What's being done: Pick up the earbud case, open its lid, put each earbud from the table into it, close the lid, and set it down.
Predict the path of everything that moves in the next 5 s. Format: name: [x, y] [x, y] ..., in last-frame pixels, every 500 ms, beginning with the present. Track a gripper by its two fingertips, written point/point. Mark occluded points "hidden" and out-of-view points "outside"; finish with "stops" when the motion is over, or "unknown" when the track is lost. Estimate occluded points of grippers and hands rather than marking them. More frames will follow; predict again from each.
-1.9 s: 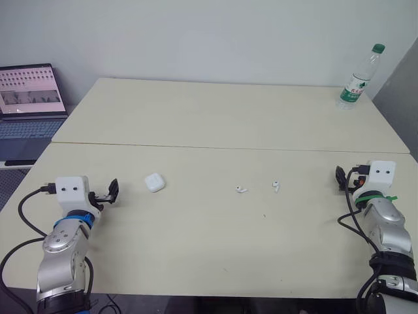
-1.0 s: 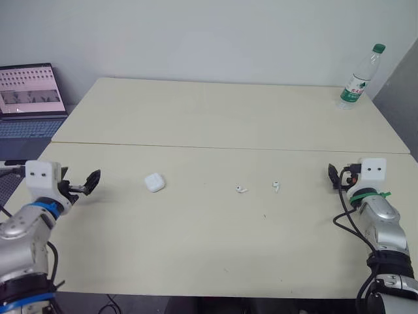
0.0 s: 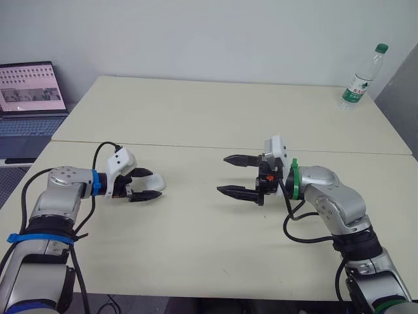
white earbud case: [155, 183] [156, 185] [197, 152] [210, 155] [214, 155] [216, 153] [228, 156] [224, 159] [215, 161] [209, 163] [213, 163]
left gripper: [162, 194]/[153, 173] [160, 194]/[151, 177] [201, 164]/[196, 139] [209, 169]/[211, 142] [214, 168]/[214, 142] [219, 167]/[216, 136] [209, 166]/[200, 135] [208, 168]/[201, 141] [209, 171]/[206, 147] [210, 173]/[211, 152] [209, 172]/[210, 152]
right gripper: [217, 188]/[223, 160] [219, 185]/[226, 156] [223, 162]/[238, 148] [206, 169]/[218, 158] [206, 161]/[217, 154] [208, 157]/[218, 152] [220, 159]/[229, 152] [217, 163]/[225, 154] [210, 167]/[216, 156] [206, 169]/[210, 157] [209, 169]/[214, 157]

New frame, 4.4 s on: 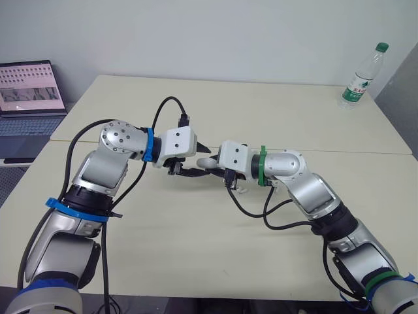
white earbud case: [208, 164] [212, 163] [216, 163] [219, 162] [212, 162] [211, 163] [206, 152] [207, 148] [211, 150] [203, 138] [196, 128]
left gripper: [210, 173]/[211, 152] [209, 172]/[210, 152] [209, 172]/[209, 151] [208, 171]/[208, 150] [210, 167]/[210, 154] [208, 167]/[209, 157] [205, 158]/[201, 149] [207, 155]/[200, 146] [212, 159]/[205, 151] [206, 146]/[197, 141] [201, 136]/[190, 132]
right gripper: [205, 169]/[210, 157] [208, 169]/[213, 157] [212, 169]/[217, 157] [215, 168]/[220, 156] [209, 168]/[214, 156] [208, 168]/[213, 157] [214, 174]/[222, 150] [215, 163]/[228, 134] [216, 147]/[233, 123] [234, 175]/[245, 151] [241, 203]/[246, 178]

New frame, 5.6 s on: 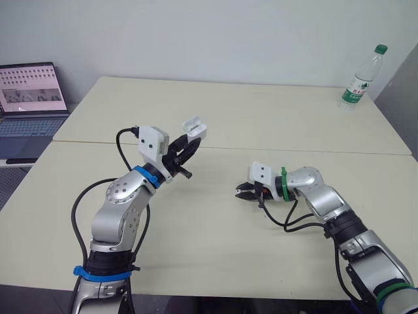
white earbud case: [195, 129] [192, 124] [195, 124] [194, 127] [194, 128] [193, 129] [200, 131] [202, 124] [205, 125] stops
white earbud: [241, 191] [306, 190] [363, 211] [370, 215] [371, 215] [365, 213] [259, 153] [211, 121] [206, 121] [202, 121] hidden
left gripper: [201, 138]/[190, 134] [199, 133]/[188, 130] [202, 132]/[190, 130] [201, 135]/[190, 132] [201, 136]/[189, 133] [201, 137]/[189, 134] [206, 140]/[195, 136] [208, 133]/[197, 130] [211, 134]/[200, 130] [213, 135]/[202, 131] [213, 136]/[202, 131]
right gripper: [235, 196]/[236, 188] [300, 194]/[301, 187] [358, 215]/[358, 207] [364, 220]/[363, 206] [368, 222]/[365, 207] [362, 217]/[361, 208] [256, 156]/[260, 150] [209, 122]/[214, 118] [203, 121]/[210, 118] [198, 120]/[207, 117] [197, 122]/[207, 118]

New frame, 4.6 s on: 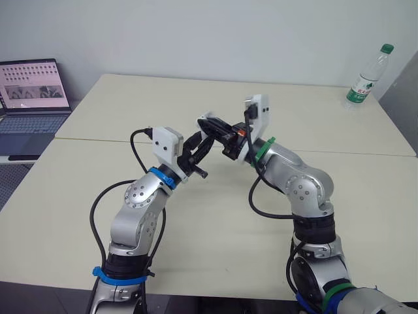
white earbud case: [208, 126] [207, 126] [207, 127] [206, 129] [205, 132] stops
white earbud: [201, 121] hidden hidden hidden [202, 136] stops
right gripper: [197, 120]/[206, 117] [197, 123]/[207, 118] [196, 125]/[208, 120] [218, 137]/[230, 131] [254, 156]/[265, 149] [268, 174]/[279, 166] [273, 181]/[283, 173] [275, 183]/[284, 175] [273, 182]/[283, 176] [271, 186]/[281, 180] [280, 193]/[286, 188]

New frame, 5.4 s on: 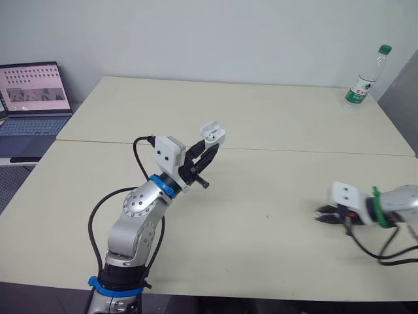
white earbud case: [213, 135] [212, 137] [212, 137] [213, 137] [213, 137] [212, 137] [213, 137] [218, 135] [219, 134] [221, 133] [226, 144]
white earbud: [211, 137] [210, 139] [210, 139] [211, 139] [211, 139] [210, 139] [211, 139] [215, 137] [217, 136] [219, 136] [223, 146]
white earbud: [318, 215] [369, 224] [370, 222] [366, 220] [365, 219] [363, 219] [304, 191] [242, 120] [228, 119] [227, 125] [231, 139]
left gripper: [219, 144]/[207, 139] [219, 147]/[207, 143] [219, 147]/[207, 143] [219, 146]/[207, 142] [219, 146]/[207, 142] [219, 146]/[207, 142] [220, 146]/[208, 142] [224, 144]/[212, 140] [226, 143]/[214, 138] [228, 143]/[215, 138] [231, 153]/[219, 147]
right gripper: [315, 218]/[317, 211] [366, 229]/[364, 221] [368, 231]/[364, 215] [364, 229]/[364, 215] [360, 227]/[362, 213] [358, 223]/[359, 215] [301, 194]/[302, 187] [236, 122]/[241, 115] [223, 119]/[229, 113] [223, 125]/[229, 119] [235, 124]/[239, 119]

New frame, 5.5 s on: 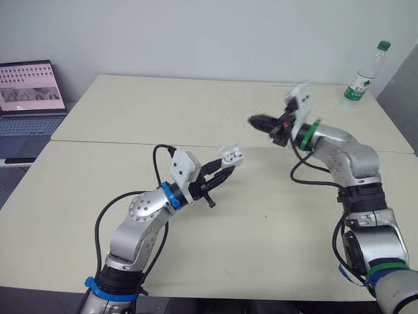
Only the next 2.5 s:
white earbud case: [232, 157] [235, 165] [233, 167] [227, 178] [220, 188] [215, 197]
white earbud: [229, 159] [233, 168] hidden hidden hidden hidden
white earbud: [236, 155] [241, 165] hidden hidden hidden hidden
left gripper: [235, 166]/[224, 159] [238, 175]/[228, 166] [235, 173]/[225, 165] [218, 186]/[209, 180] [201, 199]/[194, 195] [187, 209]/[181, 207]
right gripper: [249, 122]/[251, 118] [233, 148]/[234, 145] [240, 158]/[241, 155] [249, 176]/[251, 162] [259, 193]/[262, 170] [266, 207]/[270, 175]

